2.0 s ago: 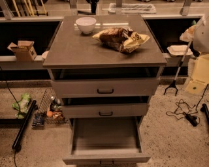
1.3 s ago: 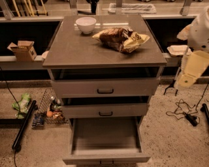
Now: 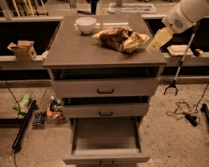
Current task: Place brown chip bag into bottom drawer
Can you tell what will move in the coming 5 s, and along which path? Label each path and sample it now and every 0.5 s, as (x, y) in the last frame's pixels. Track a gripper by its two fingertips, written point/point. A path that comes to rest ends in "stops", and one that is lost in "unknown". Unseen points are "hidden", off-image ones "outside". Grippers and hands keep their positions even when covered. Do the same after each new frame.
brown chip bag: (120, 39) (120, 39) (120, 39) (120, 39) (120, 40) (119, 41) (118, 40) (122, 40) (128, 38) (131, 40) (129, 50)
robot gripper: (151, 50)/(148, 50) (138, 43)/(134, 43) (126, 40)/(125, 38) (117, 39)/(119, 35) (114, 43)/(116, 36) (113, 44)/(115, 38) (117, 43)/(117, 39) (124, 41)/(124, 38) (132, 39)/(132, 36) (137, 41)/(138, 37) (137, 52)/(138, 47)

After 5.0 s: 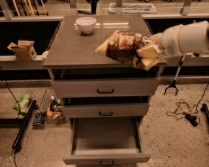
brown chip bag: (129, 50) (131, 67) (131, 78) (127, 88) (119, 108) (112, 124) (111, 127) (109, 136) (107, 141) (104, 143) (103, 142)
robot gripper: (137, 52)/(138, 47) (139, 71)/(141, 65) (140, 82)/(142, 76) (136, 92)/(137, 87) (126, 113)/(128, 108) (119, 128)/(120, 124) (118, 132)/(119, 128) (115, 140)/(116, 136) (112, 145)/(113, 141) (109, 146)/(110, 143) (106, 144)/(107, 141)

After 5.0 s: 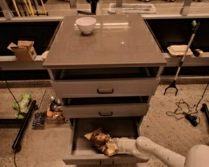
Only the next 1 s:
robot gripper: (106, 144)/(107, 141) (105, 143)/(107, 137) (103, 145)/(107, 130)

